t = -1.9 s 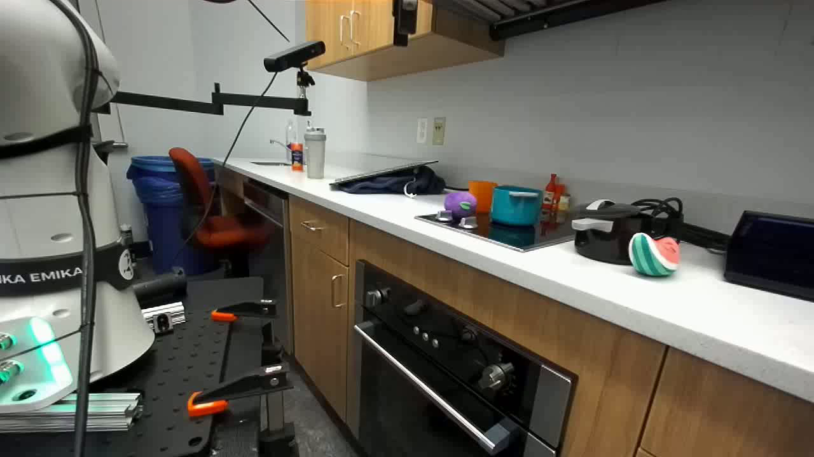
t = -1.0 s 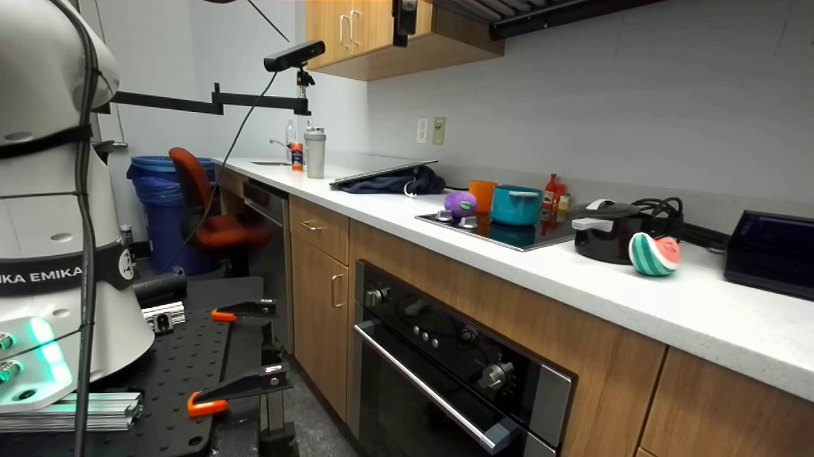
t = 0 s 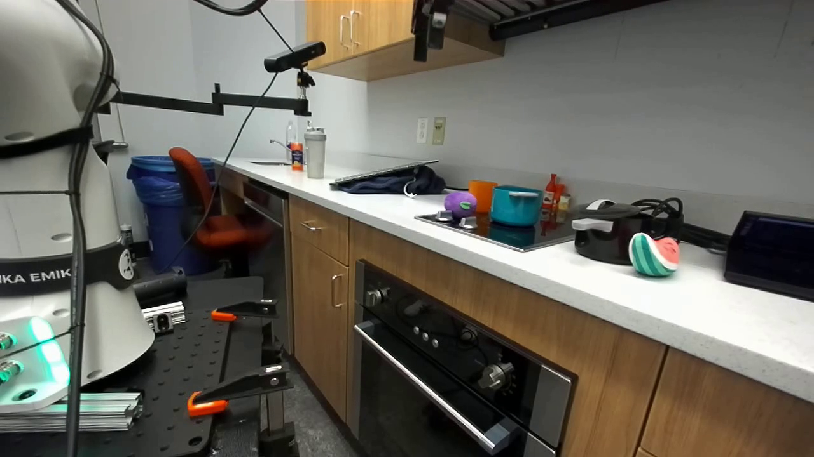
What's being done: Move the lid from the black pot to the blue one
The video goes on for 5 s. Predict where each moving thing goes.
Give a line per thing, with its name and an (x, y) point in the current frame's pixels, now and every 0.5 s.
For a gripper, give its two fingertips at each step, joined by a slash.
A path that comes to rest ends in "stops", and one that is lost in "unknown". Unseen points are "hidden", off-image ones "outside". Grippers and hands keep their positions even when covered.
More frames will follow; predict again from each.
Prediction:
gripper: (436, 48)/(422, 61) (444, 60)/(428, 74) (444, 61)/(428, 75) (448, 83)/(432, 94) (472, 121)/(455, 124) (513, 147)/(493, 146) (571, 128)/(537, 136) (607, 135)/(562, 145) (618, 152)/(568, 160) (614, 172)/(566, 175) (615, 182)/(568, 183)

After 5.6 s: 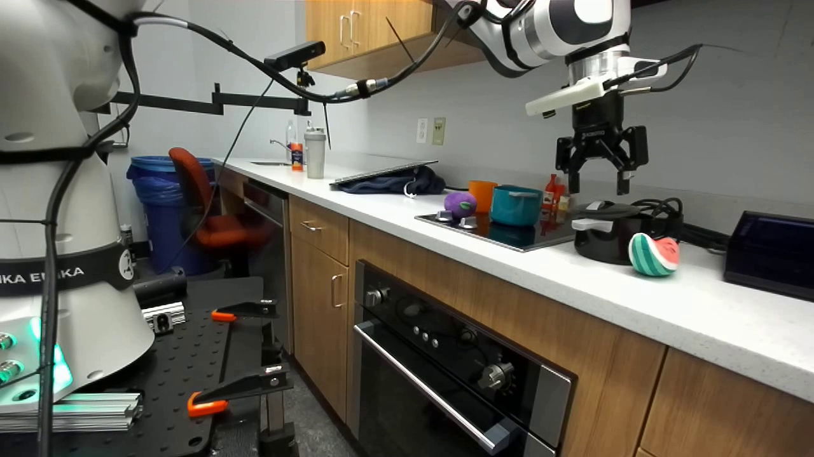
dark grey pot lid: (605, 211) (606, 211) (613, 211) (605, 202) (583, 189) (554, 174) (531, 172) (522, 181) stops
gripper: (623, 193)/(578, 193) (622, 207)/(588, 206) (614, 206)/(606, 206) (611, 202)/(604, 201) (586, 179)/(579, 179) (556, 169)/(550, 169) (533, 167)/(528, 168) (525, 178)/(520, 178) (528, 181)/(518, 181) (543, 174)/(514, 175) (566, 165)/(534, 167)

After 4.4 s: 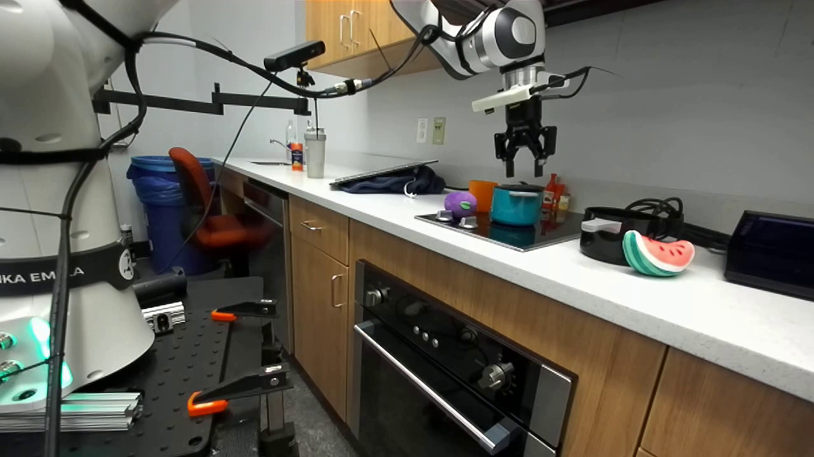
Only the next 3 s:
gripper: (539, 176)/(513, 177) (562, 166)/(530, 167) (570, 169)/(539, 169) (558, 176)/(528, 175) (515, 158)/(490, 158) (466, 139)/(445, 145) (456, 129)/(436, 138)

